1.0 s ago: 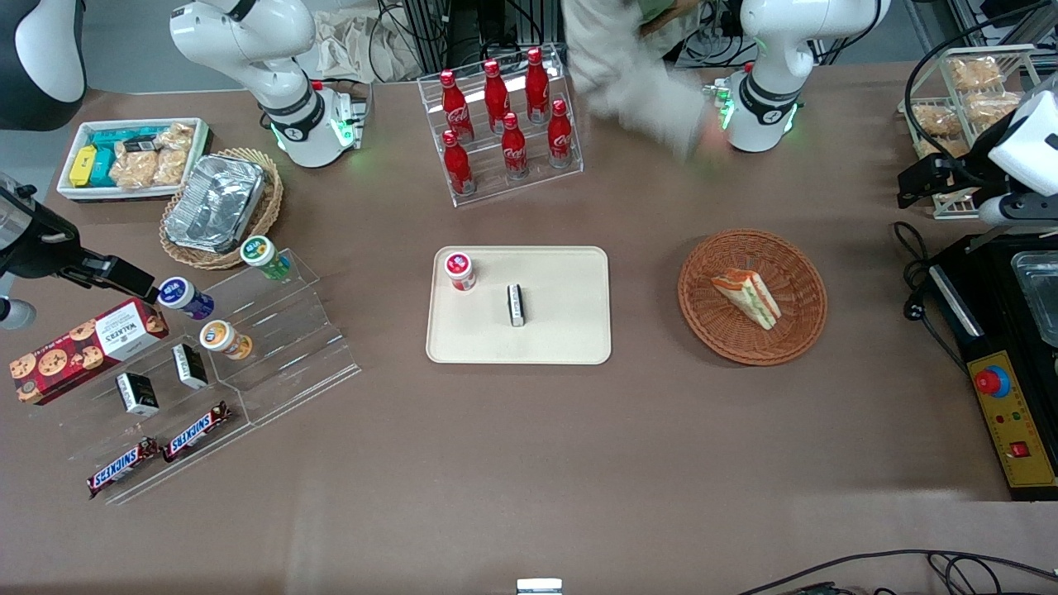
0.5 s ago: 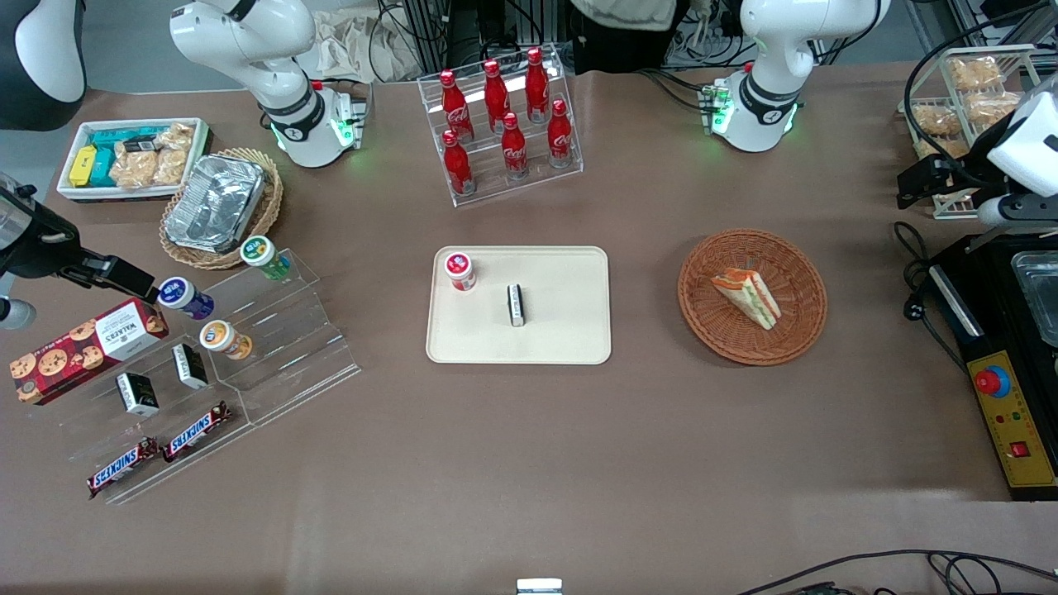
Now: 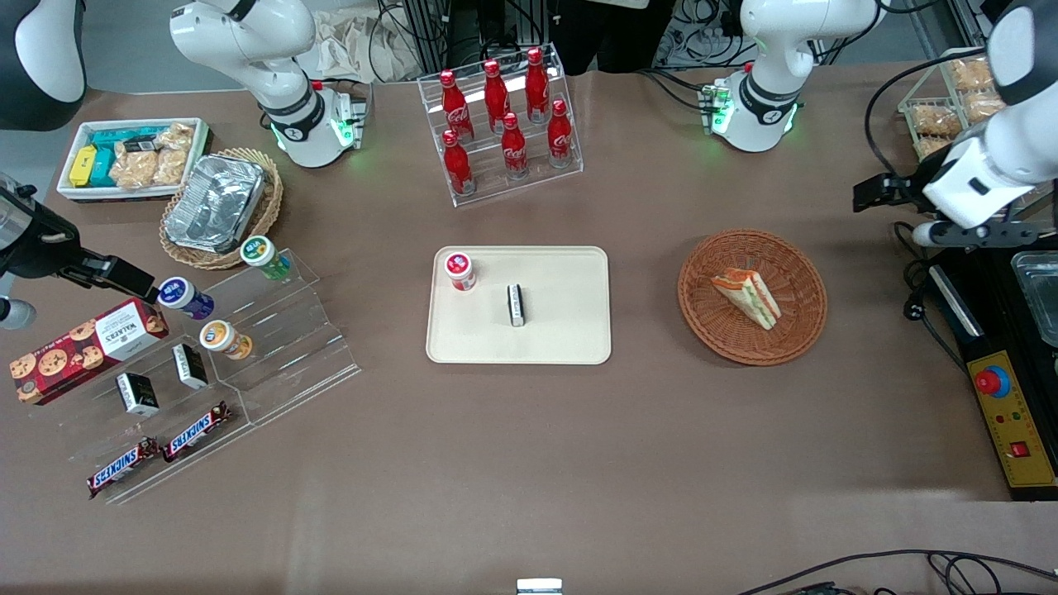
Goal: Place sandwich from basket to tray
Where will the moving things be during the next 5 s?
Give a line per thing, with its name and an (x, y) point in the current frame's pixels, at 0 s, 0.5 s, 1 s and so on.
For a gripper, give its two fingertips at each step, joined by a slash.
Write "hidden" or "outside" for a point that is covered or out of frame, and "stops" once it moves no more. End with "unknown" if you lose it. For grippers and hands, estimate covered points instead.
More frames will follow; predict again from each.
wrapped triangular sandwich: (749, 297) (749, 297) (749, 297) (749, 297) (749, 298) (749, 300) (770, 289) (816, 264) (829, 256) (811, 256) (781, 251)
gripper: (856, 206)/(914, 207) (802, 228)/(850, 221) (763, 266)/(802, 246) (733, 296)/(766, 271) (731, 297)/(762, 273) (731, 298)/(753, 281) (742, 291)/(753, 282) (808, 255)/(817, 249) (825, 249)/(835, 243) (820, 252)/(831, 247) (812, 250)/(823, 245)

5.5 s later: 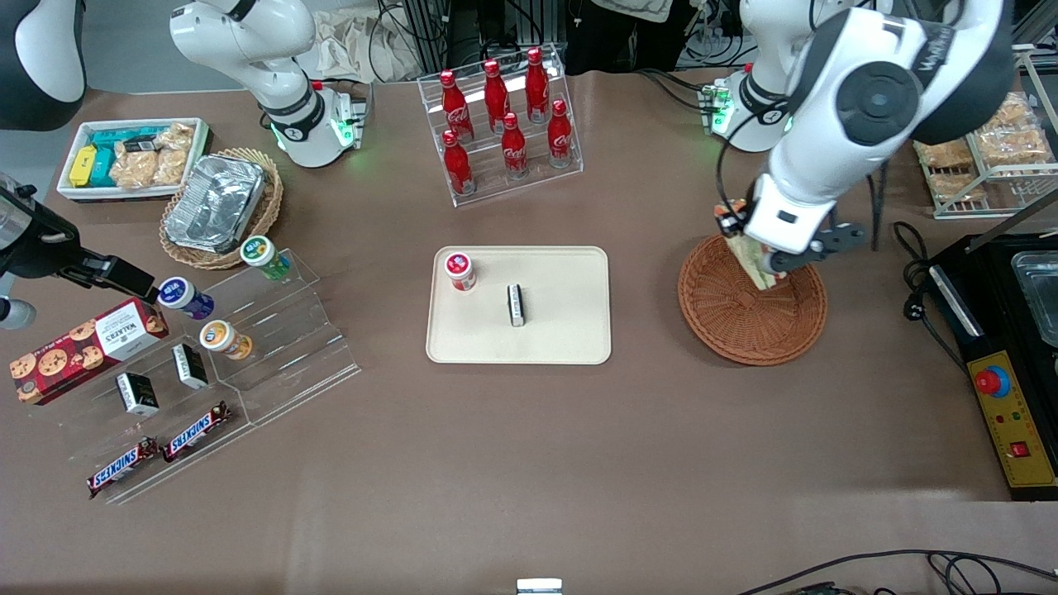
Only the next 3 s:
wrapped triangular sandwich: (749, 246) (681, 258) (621, 284) (586, 302) stops
gripper: (740, 233)/(751, 229) (664, 231)/(675, 228) (599, 265)/(609, 264) (573, 283)/(582, 283) (573, 291)/(587, 292) (602, 292)/(650, 289) (714, 288)/(771, 281)

